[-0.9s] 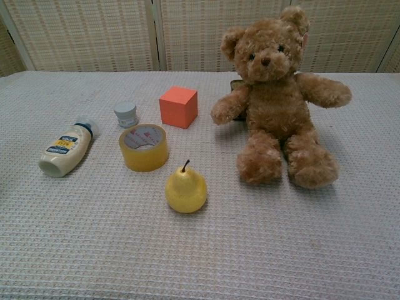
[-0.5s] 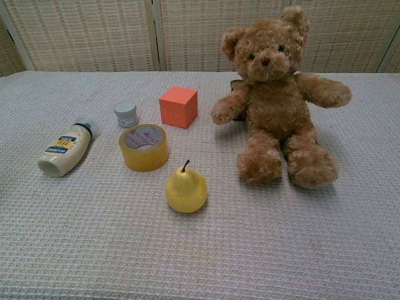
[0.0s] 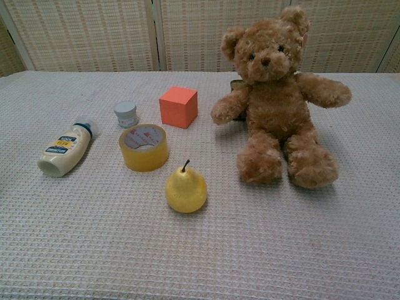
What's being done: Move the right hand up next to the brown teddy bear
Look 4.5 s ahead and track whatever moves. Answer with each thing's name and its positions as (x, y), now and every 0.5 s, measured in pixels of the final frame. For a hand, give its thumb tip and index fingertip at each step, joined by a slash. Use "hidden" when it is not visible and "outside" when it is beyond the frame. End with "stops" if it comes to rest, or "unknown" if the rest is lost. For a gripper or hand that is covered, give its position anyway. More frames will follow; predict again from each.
right robot hand: outside (379, 119)/(358, 76) (351, 105)/(334, 66) (343, 109)/(326, 71) (336, 106)/(327, 82) (341, 94)/(336, 74) (344, 104)/(341, 86) (343, 105)/(342, 90) (342, 100)/(340, 85) (344, 93)/(342, 79)

